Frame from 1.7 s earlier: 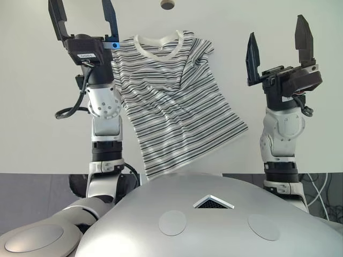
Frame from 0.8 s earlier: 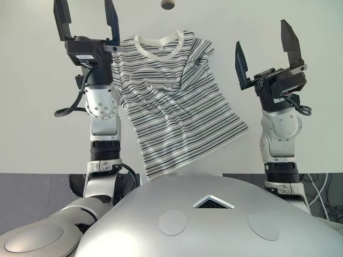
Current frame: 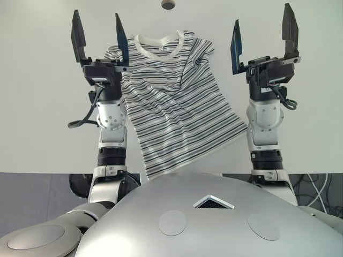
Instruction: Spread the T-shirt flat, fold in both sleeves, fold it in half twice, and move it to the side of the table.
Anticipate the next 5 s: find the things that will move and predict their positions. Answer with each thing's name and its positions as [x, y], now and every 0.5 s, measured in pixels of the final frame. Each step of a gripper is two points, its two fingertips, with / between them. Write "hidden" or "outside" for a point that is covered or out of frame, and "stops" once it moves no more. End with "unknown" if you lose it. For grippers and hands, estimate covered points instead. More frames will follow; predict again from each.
striped T-shirt: [170, 99] [170, 99] [170, 99] [169, 98] [170, 97] [170, 96] [175, 93] [187, 87] [199, 82] [195, 87] [191, 93]
left gripper: [76, 10]/[116, 13] [107, 22]/[134, 32] [138, 35]/[151, 50] [157, 42]/[161, 62] [125, 26]/[141, 46] [93, 10]/[121, 30] [91, 18]/[121, 38] [133, 61]/[149, 81] [175, 104]/[177, 124] [152, 76]/[162, 103] [130, 47]/[148, 81]
right gripper: [237, 19]/[287, 3] [231, 54]/[265, 34] [225, 88]/[244, 65] [219, 111]/[226, 86] [213, 91]/[221, 64] [208, 72]/[216, 43] [214, 54]/[226, 25] [238, 40]/[259, 13] [262, 26]/[292, 0] [270, 31]/[303, 6] [278, 36]/[314, 12]

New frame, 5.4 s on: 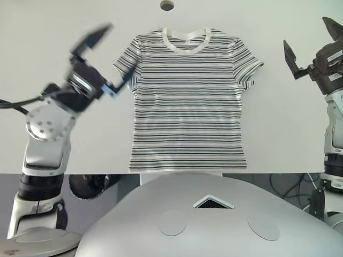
left gripper: [111, 25]/[136, 64] [117, 41]/[131, 67] [122, 57]/[126, 70] [125, 67]/[123, 71] [124, 67]/[123, 71] [121, 66]/[121, 69] [129, 60]/[129, 63] [140, 53]/[140, 56] [159, 61]/[161, 64] [174, 76]/[180, 81] [118, 16]/[134, 17]
right gripper: [284, 40]/[323, 17] [298, 38]/[330, 18] [312, 36]/[338, 18] [320, 36]/[342, 19] [317, 38]/[342, 21] [314, 38]/[342, 23] [304, 44]/[336, 29] [293, 51]/[327, 37] [282, 55]/[315, 42] [272, 60]/[302, 46] [267, 54]/[285, 52]

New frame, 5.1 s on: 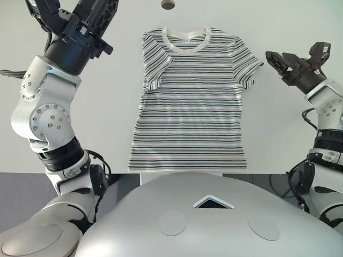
left gripper: [103, 0]/[121, 0] [109, 1]/[121, 2] [112, 7]/[123, 9] [113, 11]/[124, 14] [113, 15]/[124, 17] [116, 17]/[126, 20] [117, 19]/[128, 22] [116, 19]/[127, 21] [115, 19]/[126, 21] [117, 20]/[128, 22] [123, 22]/[134, 25]
right gripper: [266, 52]/[282, 53] [250, 63]/[265, 62] [256, 61]/[270, 61] [256, 59]/[264, 58] [259, 62]/[263, 60] [255, 65]/[259, 63] [252, 65]/[255, 63] [249, 64]/[252, 62] [249, 61]/[252, 59] [237, 59]/[240, 57] [217, 59]/[220, 57]

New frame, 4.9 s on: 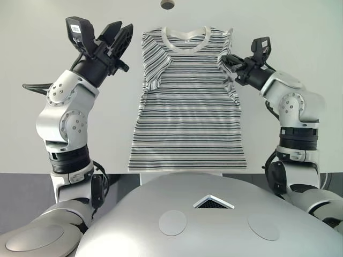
left gripper: [121, 21]/[132, 24] [129, 26]/[139, 29] [131, 28]/[142, 33] [125, 95]/[132, 105] [132, 152]/[125, 163] [140, 156]/[129, 168] [144, 159]/[138, 167] [143, 159]/[138, 163] [140, 158]/[136, 162] [141, 157]/[138, 162] [143, 157]/[139, 162]
right gripper: [221, 58]/[224, 56] [200, 65]/[204, 62] [200, 62]/[204, 58] [291, 79]/[297, 73] [264, 146]/[267, 131] [252, 146]/[255, 130] [262, 149]/[262, 135] [246, 162]/[242, 150] [247, 159]/[242, 147] [249, 164]/[243, 152] [250, 171]/[244, 159]

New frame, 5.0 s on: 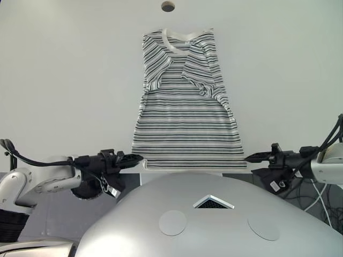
left gripper: [143, 157]/[139, 162] [145, 155]/[141, 159] [145, 154]/[141, 158] [145, 151]/[141, 156] [146, 150]/[143, 155] [146, 149]/[142, 156] [140, 148]/[131, 164] [140, 150]/[132, 163] [139, 153]/[132, 160] [137, 154]/[133, 157] [131, 133]/[128, 135]
right gripper: [250, 171]/[244, 159] [253, 164]/[247, 153] [245, 163]/[239, 153] [243, 164]/[235, 154] [242, 162]/[238, 156] [242, 160]/[240, 157] [239, 157]/[237, 155] [238, 157]/[236, 154] [238, 157]/[236, 154] [240, 153]/[237, 150] [248, 128]/[245, 124]

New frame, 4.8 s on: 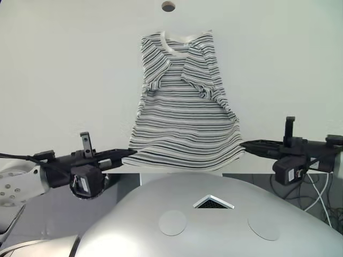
striped T-shirt: [184, 105] [180, 92] [176, 76] [175, 64] [177, 62] [180, 60] [188, 89] [190, 107] [188, 108] stops
left gripper: [137, 152]/[134, 153] [121, 104]/[118, 107] [117, 58]/[116, 62] [118, 26]/[120, 30] [113, 14]/[120, 16] [108, 2]/[120, 3] [114, 10]/[124, 14] [128, 69]/[132, 74] [142, 126]/[143, 131] [150, 138]/[149, 145] [155, 137]/[150, 145]
right gripper: [243, 148]/[240, 144] [257, 99]/[254, 94] [243, 63]/[243, 59] [221, 47]/[222, 43] [213, 49]/[213, 43] [205, 51]/[205, 42] [200, 99]/[199, 92] [207, 111]/[207, 101] [235, 113]/[239, 101] [249, 121]/[253, 109] [246, 120]/[250, 109]

